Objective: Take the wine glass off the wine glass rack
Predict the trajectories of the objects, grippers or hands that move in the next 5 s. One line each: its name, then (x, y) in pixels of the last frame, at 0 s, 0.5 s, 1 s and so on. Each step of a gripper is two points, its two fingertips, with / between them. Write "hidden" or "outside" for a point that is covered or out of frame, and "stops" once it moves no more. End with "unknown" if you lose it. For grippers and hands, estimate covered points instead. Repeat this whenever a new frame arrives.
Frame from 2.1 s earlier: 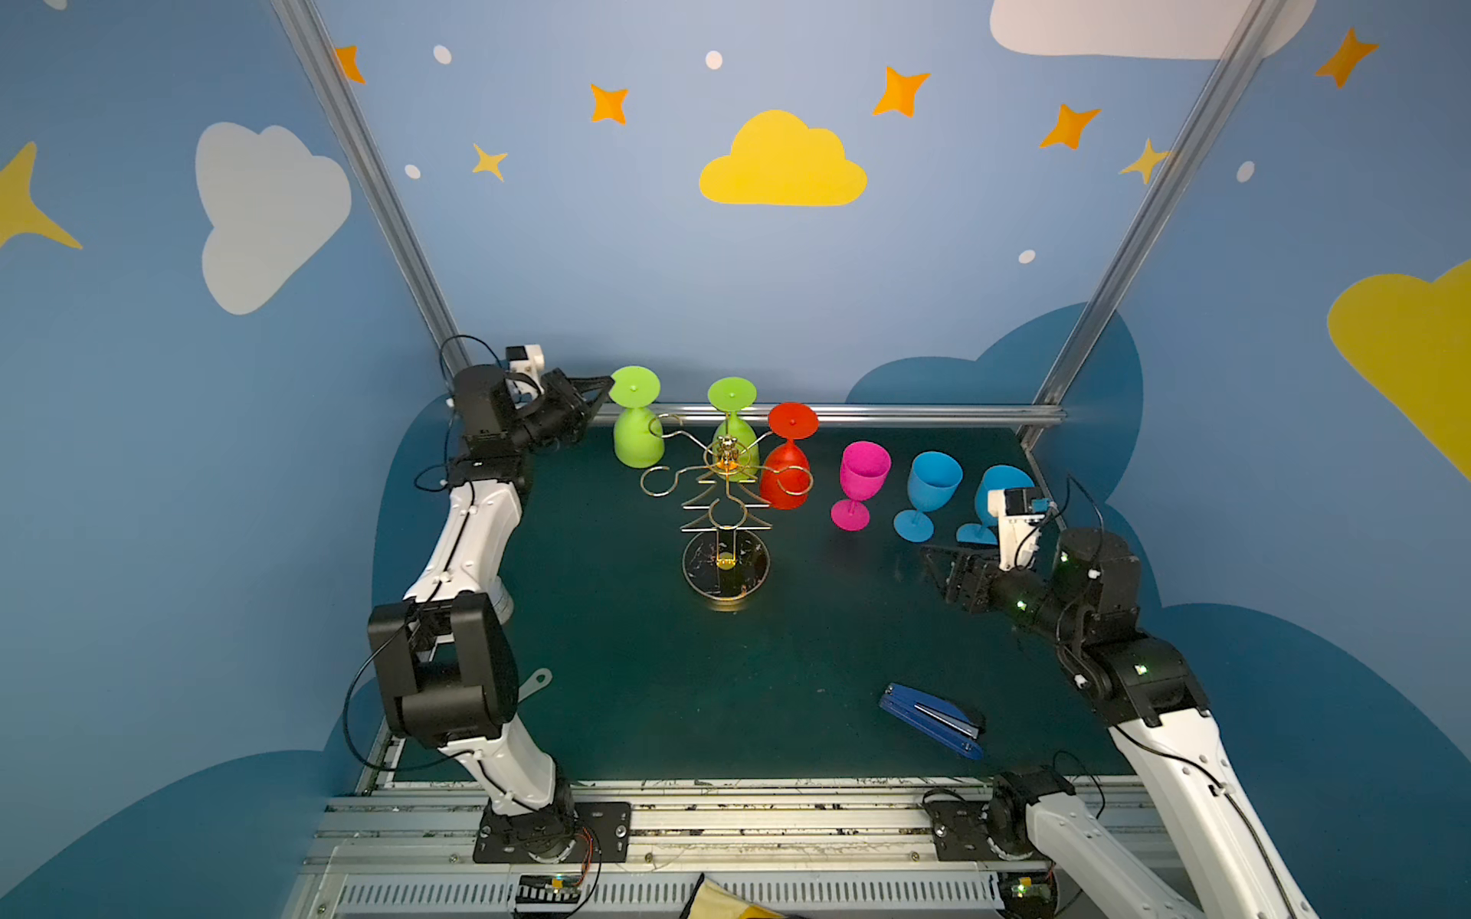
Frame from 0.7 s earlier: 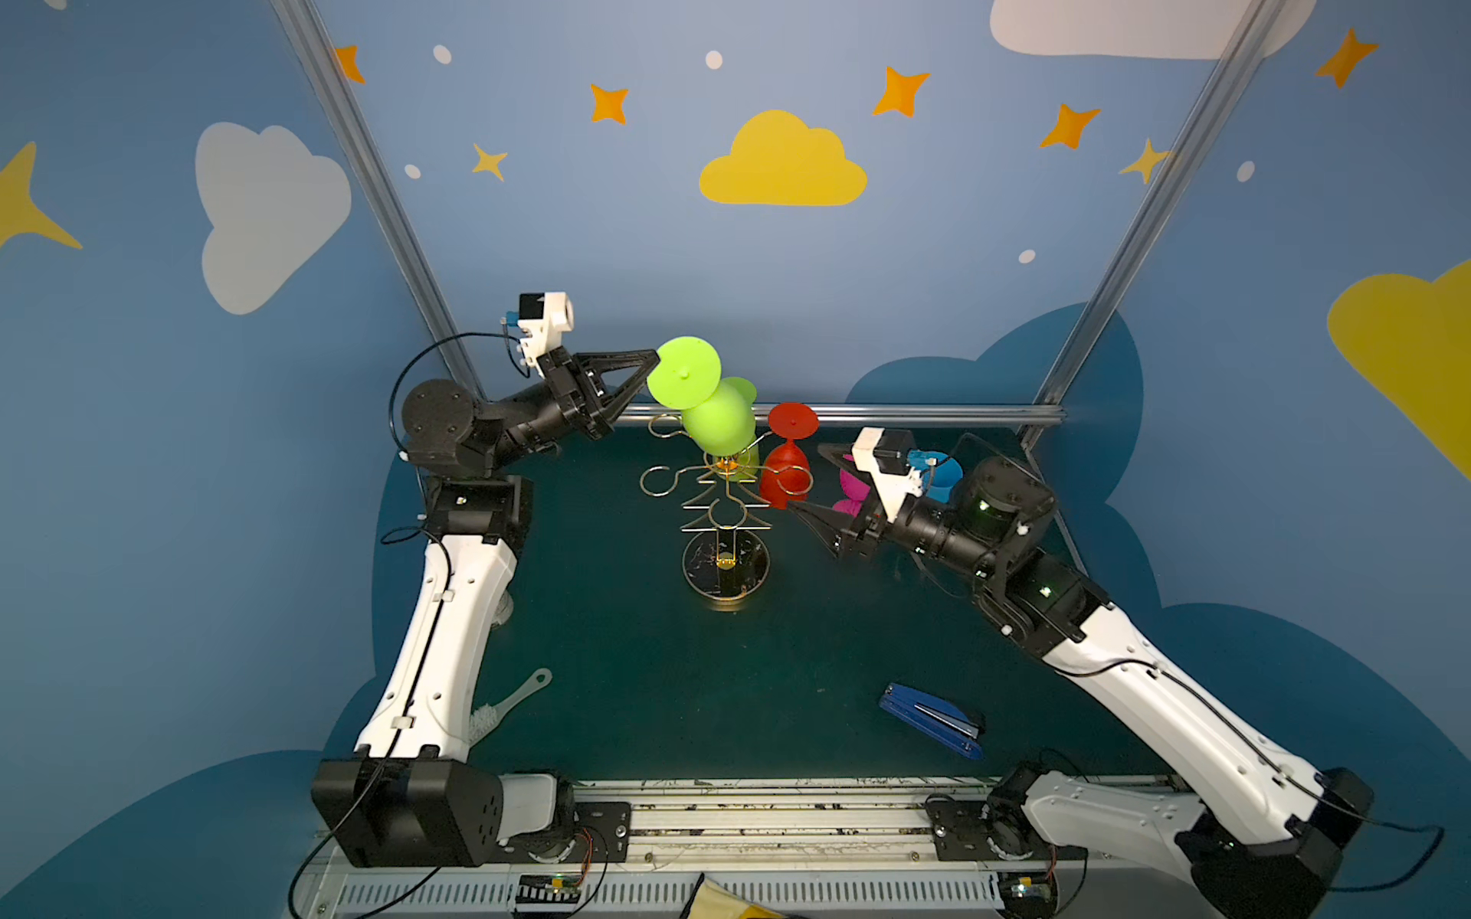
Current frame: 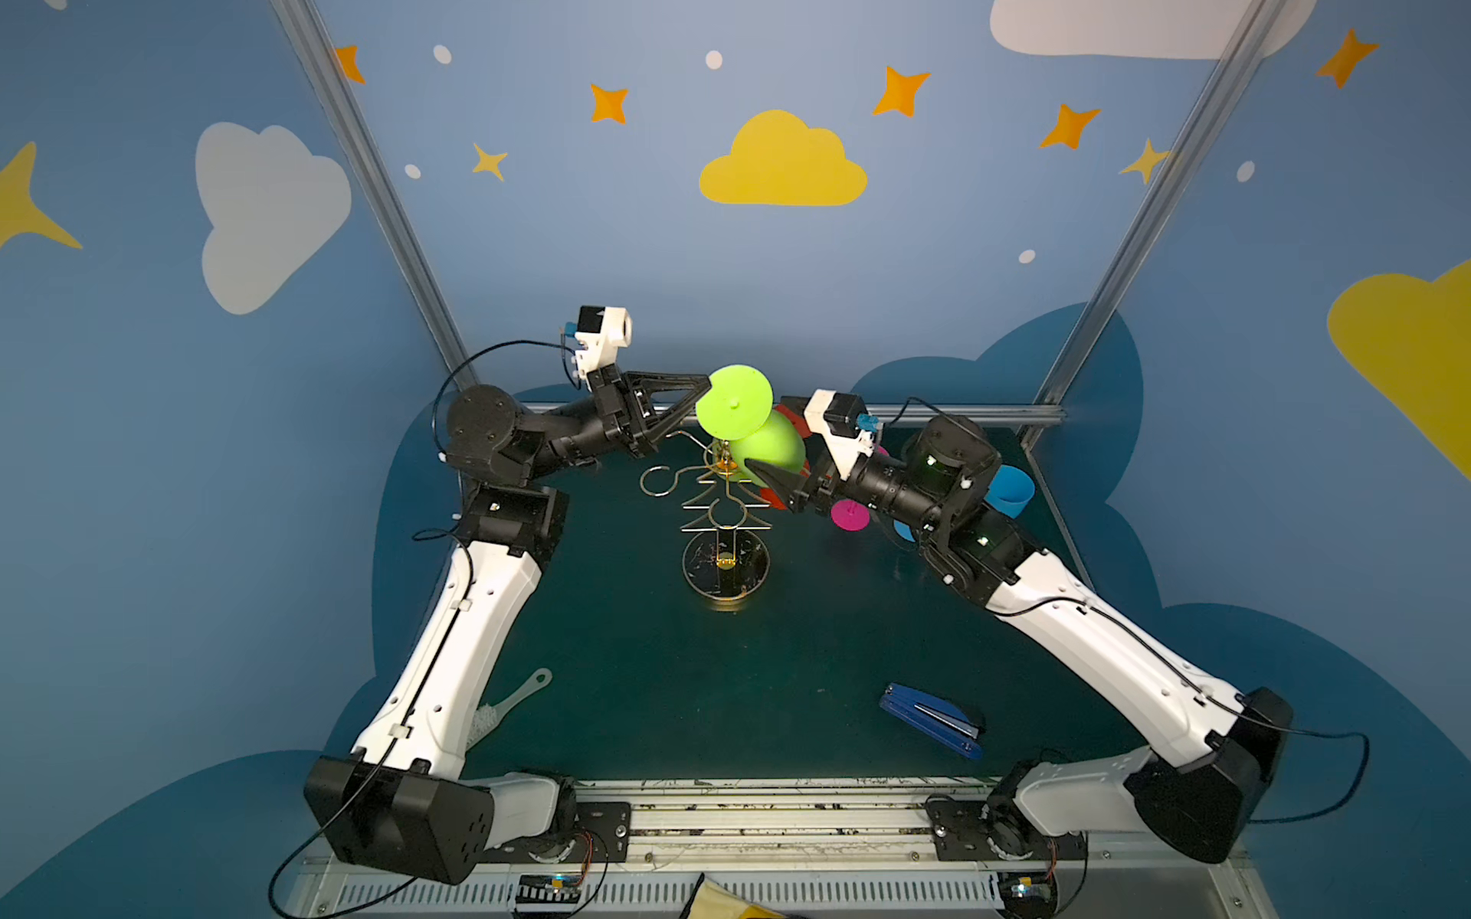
green plastic wine glass: (756, 427) (758, 426) (779, 429) (803, 452) (821, 485) (804, 510) (804, 515) (807, 508) (807, 486) (807, 482) (825, 482)
robot's left gripper: (706, 383)/(706, 383) (714, 385)/(714, 385) (715, 386)/(711, 373) (693, 393)/(715, 408) (740, 428)/(762, 468) (755, 435)/(773, 470) (764, 455)/(766, 459) (748, 455)/(748, 455) (735, 440)/(735, 440) (735, 440)/(735, 441) (718, 428)/(744, 446)
robot's right gripper: (748, 461)/(781, 406) (737, 463)/(765, 415) (747, 465)/(775, 422) (821, 499)/(858, 467) (828, 523)/(864, 495) (795, 539)/(826, 509) (788, 540)/(820, 512) (817, 529)/(851, 497) (891, 526)/(924, 497) (851, 500)/(871, 487) (857, 482)/(857, 482)

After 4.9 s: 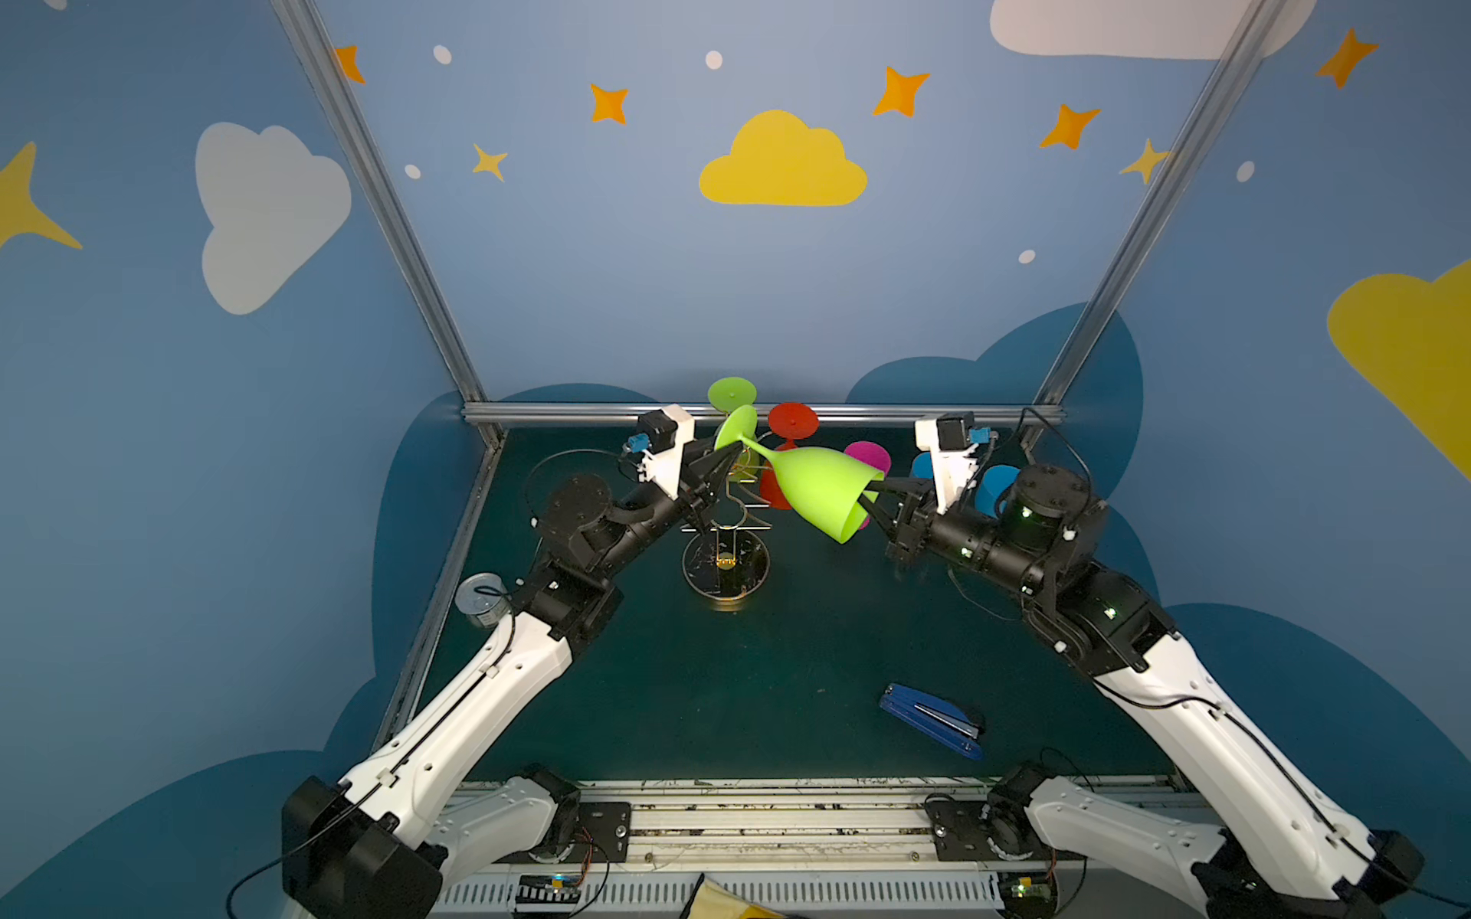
green plastic wine glass: (807, 482) (896, 478) (926, 556) (895, 547) (864, 537) stops
robot's left gripper: (730, 436)/(739, 442) (646, 414)/(705, 438) (557, 439)/(620, 443) (537, 448)/(601, 449) (536, 451)/(600, 451) (532, 452)/(596, 450) (530, 452)/(594, 450) (526, 455)/(591, 451) stops
robot's right gripper: (854, 484)/(854, 484) (945, 489)/(946, 489) (971, 558)/(972, 558) (915, 552)/(915, 552) (888, 529)/(888, 529) (878, 533)/(887, 531) (874, 522)/(894, 518) (881, 491)/(904, 489) (839, 443)/(865, 447) (807, 417)/(826, 427) (799, 415)/(805, 419)

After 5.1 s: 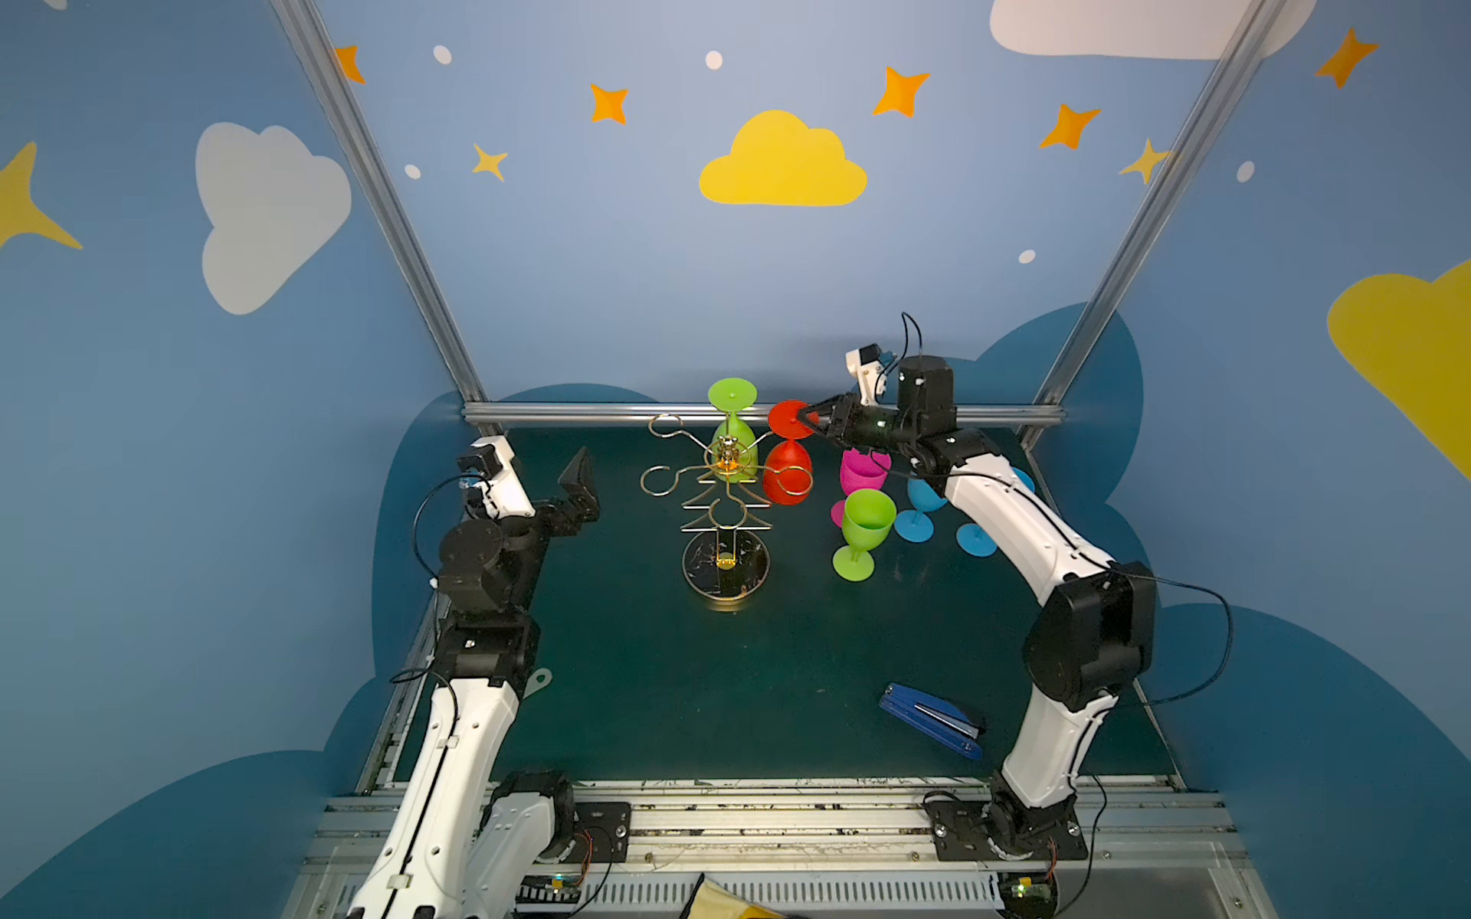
red plastic wine glass: (788, 457) (800, 440) (794, 442) (779, 453) (797, 459) (854, 435) (868, 436) (814, 450) (795, 453) (788, 441) (785, 439)
robot's left gripper: (519, 458)/(583, 451) (519, 460)/(583, 453) (518, 460)/(582, 452) (517, 460)/(581, 452) (517, 460)/(581, 452) (541, 455)/(599, 453) (684, 432)/(703, 458) (766, 457)/(773, 484) (785, 476)/(786, 479) (779, 452)/(779, 452) (773, 430)/(773, 430)
robot's right gripper: (800, 414)/(804, 417) (801, 405)/(802, 405) (795, 410)/(795, 410) (778, 424)/(778, 424) (797, 431)/(797, 431) (855, 417)/(855, 417) (882, 430)/(882, 429) (817, 462)/(818, 462) (794, 467)/(795, 467) (824, 476)/(849, 444) (825, 517)/(861, 464)

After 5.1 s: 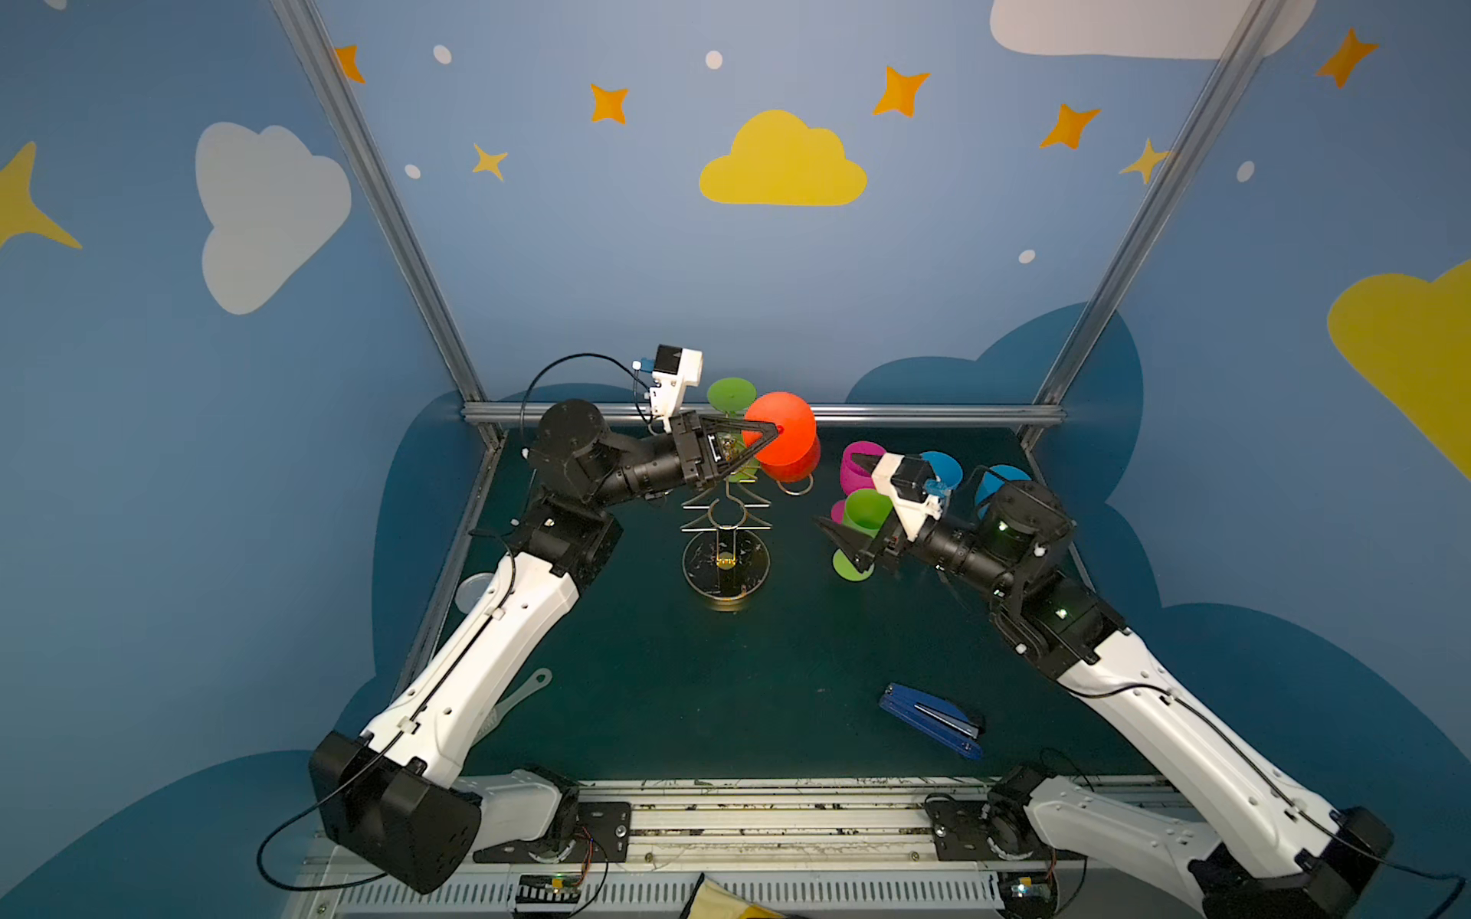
red plastic wine glass: (784, 439) (787, 441) (793, 438) (818, 442) (835, 469) (795, 508) (810, 501) (807, 485) (807, 485) (827, 476) (948, 522)
robot's left gripper: (773, 430)/(773, 430) (776, 433)/(776, 433) (774, 429)/(774, 429) (729, 429)/(751, 445) (733, 429)/(763, 467) (763, 440)/(778, 463) (754, 443)/(754, 443) (734, 440)/(734, 440) (740, 443)/(740, 443) (705, 426)/(752, 453) (532, 427)/(604, 428)
robot's right gripper: (817, 516)/(851, 461) (784, 483)/(817, 427) (774, 471)/(799, 428) (808, 478)/(839, 445) (823, 513)/(854, 484) (790, 547)/(817, 517) (801, 536)/(835, 500) (878, 516)/(904, 483) (851, 486)/(862, 480) (872, 476)/(872, 476) (1013, 509)/(1013, 509)

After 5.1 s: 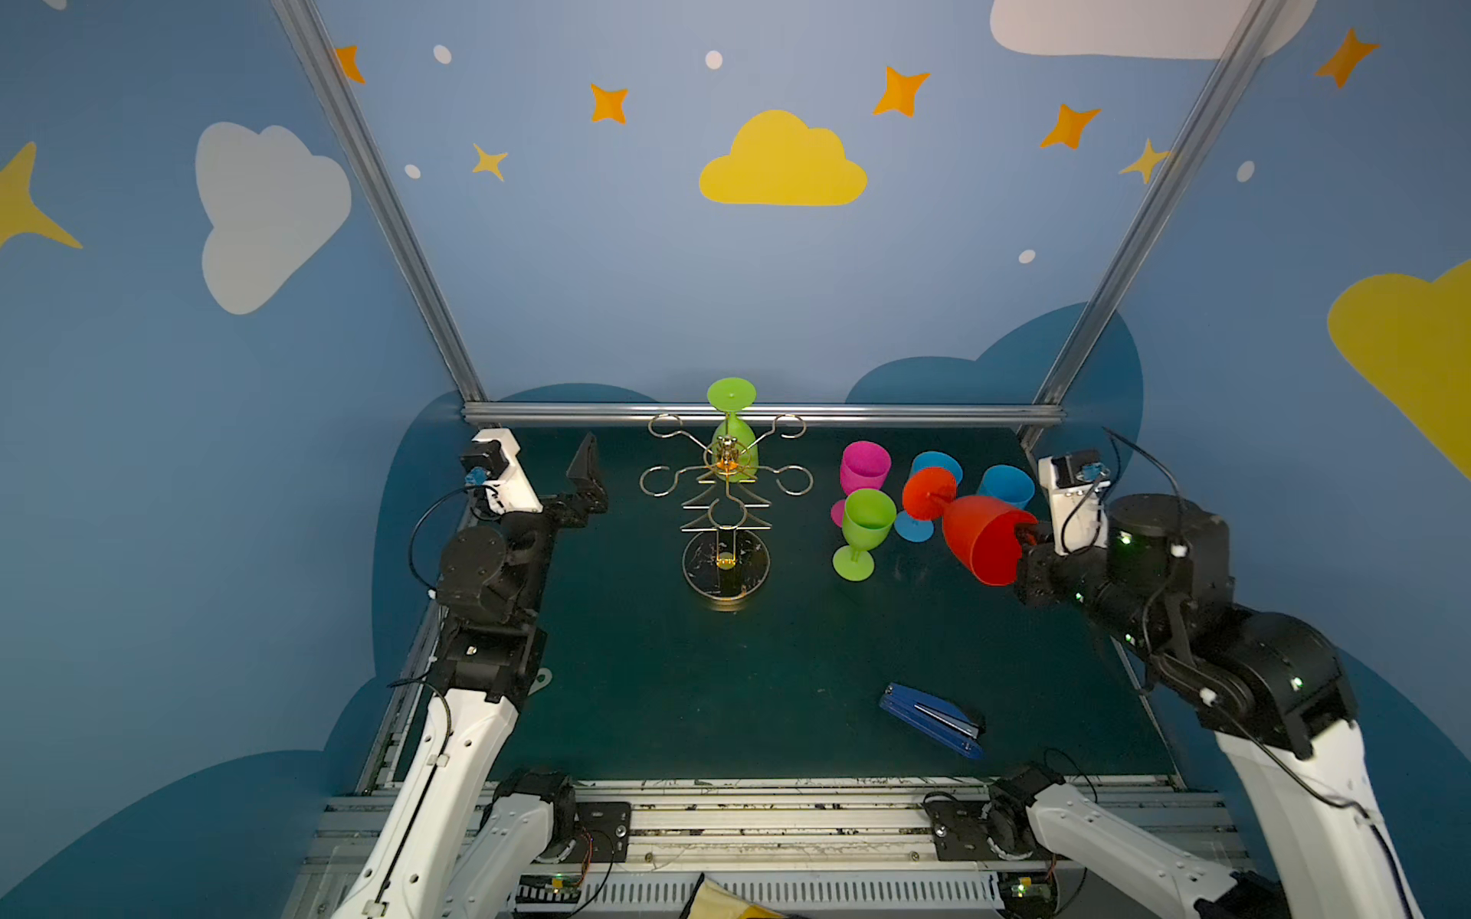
red plastic wine glass: (972, 531) (959, 545) (941, 550) (924, 545) stops
robot's left gripper: (518, 440)/(589, 437) (488, 467)/(559, 454) (483, 472)/(553, 458) (479, 477)/(550, 461) (476, 477)/(547, 461) (489, 469)/(558, 456) (577, 382)/(618, 379) (648, 383)/(666, 373) (695, 365)/(713, 359) (706, 391)/(725, 387) (714, 394)/(726, 391)
robot's right gripper: (1017, 526)/(1017, 526) (999, 553)/(1000, 553) (970, 543)/(970, 543) (950, 532)/(953, 532) (940, 538)/(959, 537) (948, 493)/(982, 494) (937, 490)/(978, 491) (930, 508)/(970, 507) stops

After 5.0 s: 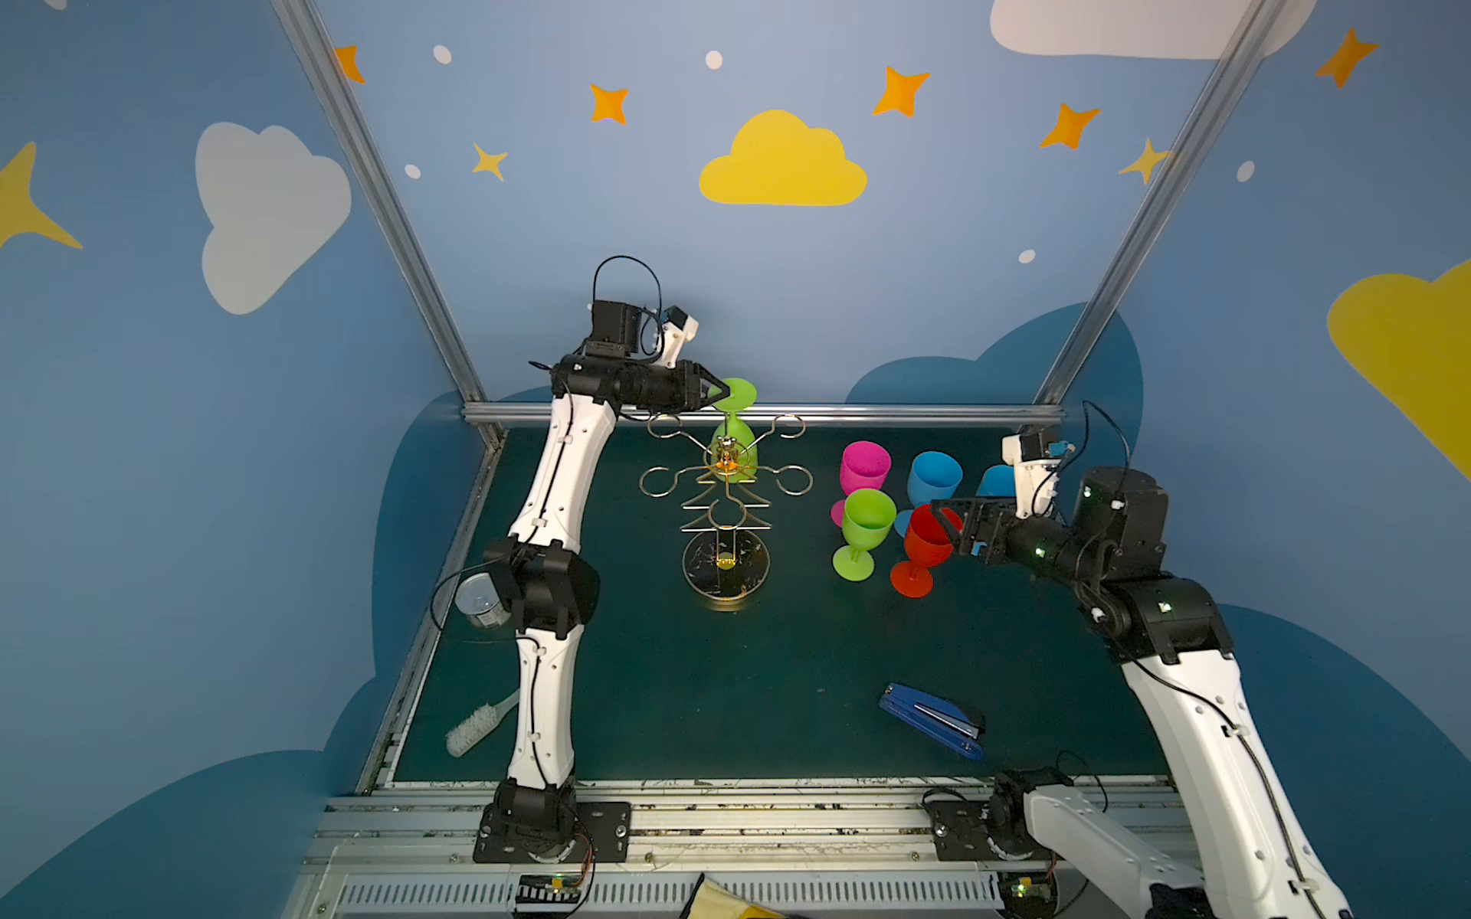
robot's left gripper: (714, 394)/(726, 391) (719, 389)/(721, 388) (722, 381)/(722, 381) (708, 385)/(726, 378) (717, 390)/(737, 385) (726, 391)/(734, 389) (727, 383)/(727, 383) (727, 376)/(727, 376) (716, 361)/(723, 357) (657, 375)/(691, 380) (563, 442)/(628, 457)
robot's right gripper: (934, 504)/(972, 502) (935, 507)/(972, 504) (938, 507)/(976, 504) (938, 507)/(976, 504) (938, 509)/(976, 506) (938, 508)/(976, 505) (938, 508)/(976, 505) (932, 493)/(970, 491) (894, 429)/(922, 431) (814, 398)/(836, 403) (772, 395)/(787, 405)

